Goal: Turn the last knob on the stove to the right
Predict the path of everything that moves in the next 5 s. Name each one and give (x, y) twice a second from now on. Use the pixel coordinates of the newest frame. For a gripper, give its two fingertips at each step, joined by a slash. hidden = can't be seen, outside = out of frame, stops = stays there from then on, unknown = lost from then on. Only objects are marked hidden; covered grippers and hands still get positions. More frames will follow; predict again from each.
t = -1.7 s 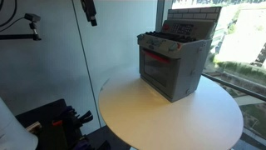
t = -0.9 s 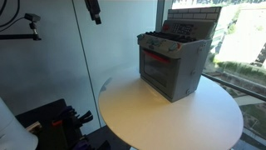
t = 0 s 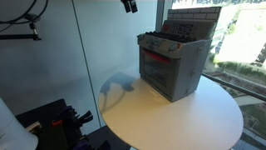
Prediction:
gripper: (134, 12)/(129, 13) (154, 14)/(147, 14) (166, 20)/(158, 19) (167, 20)/(159, 19) (170, 28)/(162, 26) (175, 40)/(167, 36) (175, 44)/(166, 39) (176, 45)/(166, 39) (177, 46)/(167, 40) (177, 48)/(166, 42) (176, 48)/(166, 42)

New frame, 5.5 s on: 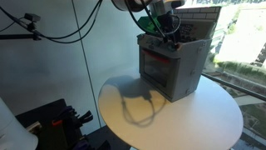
gripper: (176, 48)/(166, 43) (176, 48)/(166, 42) (176, 48)/(171, 45) (176, 48)/(171, 45) (176, 48)/(171, 45) (176, 48)/(172, 44) (175, 49)/(174, 44) (174, 49)/(175, 43) (176, 46)/(177, 36) (176, 42)/(176, 30) (169, 41)/(168, 31)

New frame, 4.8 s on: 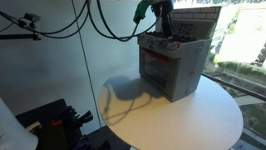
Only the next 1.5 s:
gripper: (172, 42)/(171, 31) (163, 41)/(161, 33) (146, 42)/(144, 38) (129, 41)/(126, 41)

